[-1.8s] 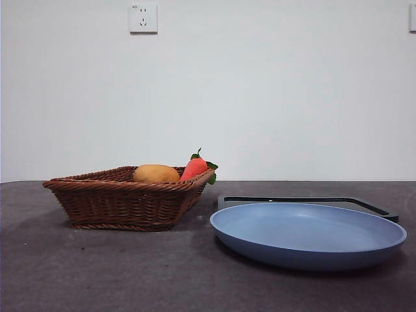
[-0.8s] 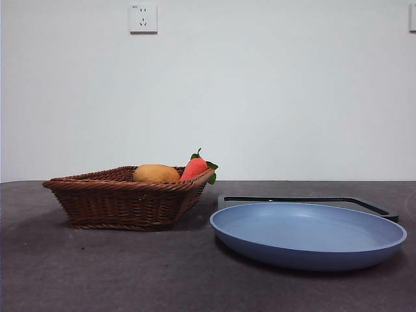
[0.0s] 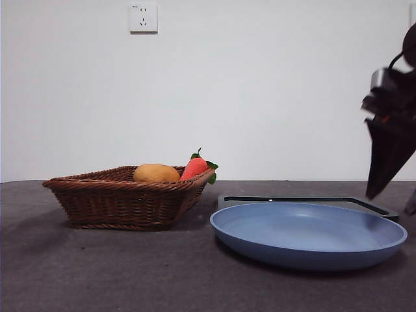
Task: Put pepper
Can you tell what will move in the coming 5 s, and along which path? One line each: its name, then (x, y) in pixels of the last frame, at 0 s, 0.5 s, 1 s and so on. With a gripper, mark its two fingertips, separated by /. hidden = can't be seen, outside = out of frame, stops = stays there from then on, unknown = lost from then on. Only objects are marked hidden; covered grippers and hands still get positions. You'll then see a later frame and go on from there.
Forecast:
blue plate: (308, 236) (300, 234) (323, 143) (335, 94) (339, 73) (338, 73) (337, 81) (296, 121) (254, 149) (247, 148) (275, 138)
green pepper: hidden hidden hidden hidden hidden hidden (143, 144) (183, 119) (215, 124) (218, 139) (252, 128)
left gripper: outside outside (42, 77)/(77, 50) (91, 148)/(128, 135) (111, 192)/(150, 187) (119, 199)/(142, 197) (127, 166)/(143, 167) (168, 118)/(189, 120) (197, 125)/(221, 127) (193, 141)/(230, 144) (182, 57)/(214, 41)
right gripper: (369, 198)/(406, 213) (364, 231)/(372, 235) (387, 133)/(394, 138) (402, 83)/(409, 89) (408, 62)/(415, 69) (408, 62)/(414, 69) (406, 70)/(413, 77) (362, 113)/(368, 118) (320, 141)/(326, 144) (313, 140)/(319, 144) (338, 137)/(343, 141)

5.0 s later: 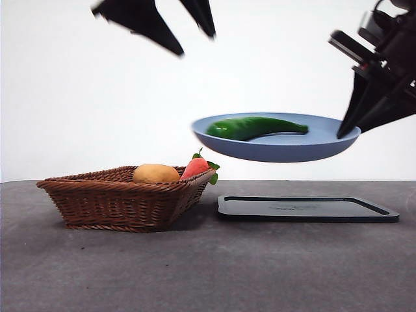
blue plate: (276, 137) (297, 180) (295, 191) (294, 198) stops
green pepper: (254, 128) (286, 174) (284, 186) (283, 192) stops
right gripper: (339, 137)/(344, 140) (348, 178)/(354, 182) (345, 163)/(360, 169) (344, 153)/(363, 161) outside outside outside outside outside outside outside

